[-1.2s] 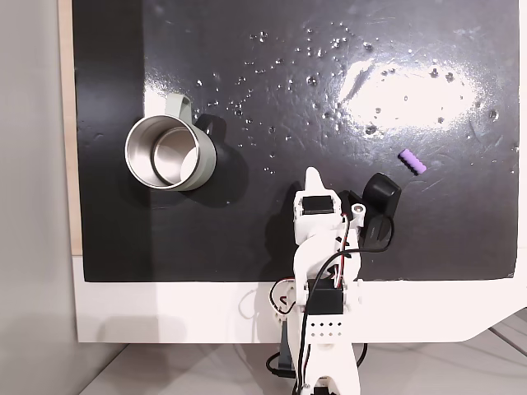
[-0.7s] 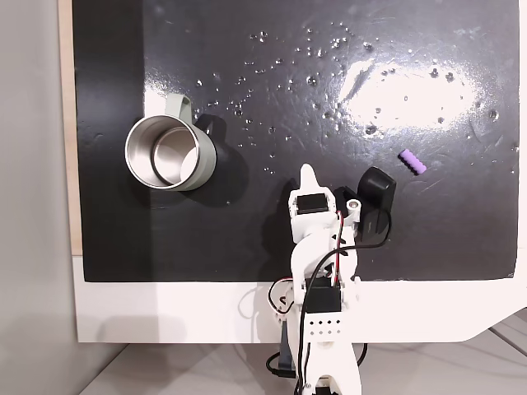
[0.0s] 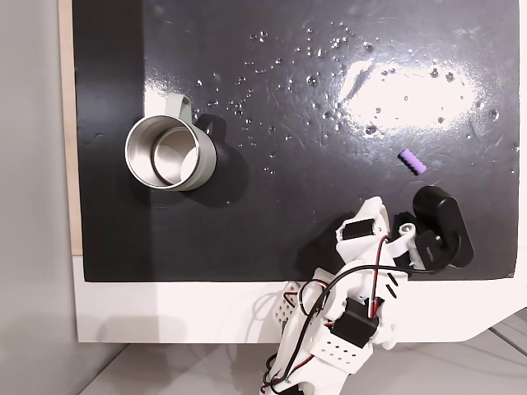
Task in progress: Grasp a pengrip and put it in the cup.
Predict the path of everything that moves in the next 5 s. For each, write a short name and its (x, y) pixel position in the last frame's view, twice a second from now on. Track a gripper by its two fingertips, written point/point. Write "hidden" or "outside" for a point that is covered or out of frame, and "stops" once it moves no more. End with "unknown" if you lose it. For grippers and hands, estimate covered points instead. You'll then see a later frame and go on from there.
purple pen grip: (413, 161) (413, 161) (413, 161) (413, 161) (413, 161) hidden hidden (413, 161) (406, 153) (394, 140) hidden
gripper: (384, 208)/(384, 208) (427, 228)/(427, 226) (457, 206)/(460, 194) (453, 182)/(473, 144) (415, 160)/(433, 120) (404, 168)/(419, 131) (405, 180)/(415, 151) (414, 178)/(415, 174) (414, 169)/(415, 169) (358, 140)/(358, 139) (243, 148)/(242, 147)

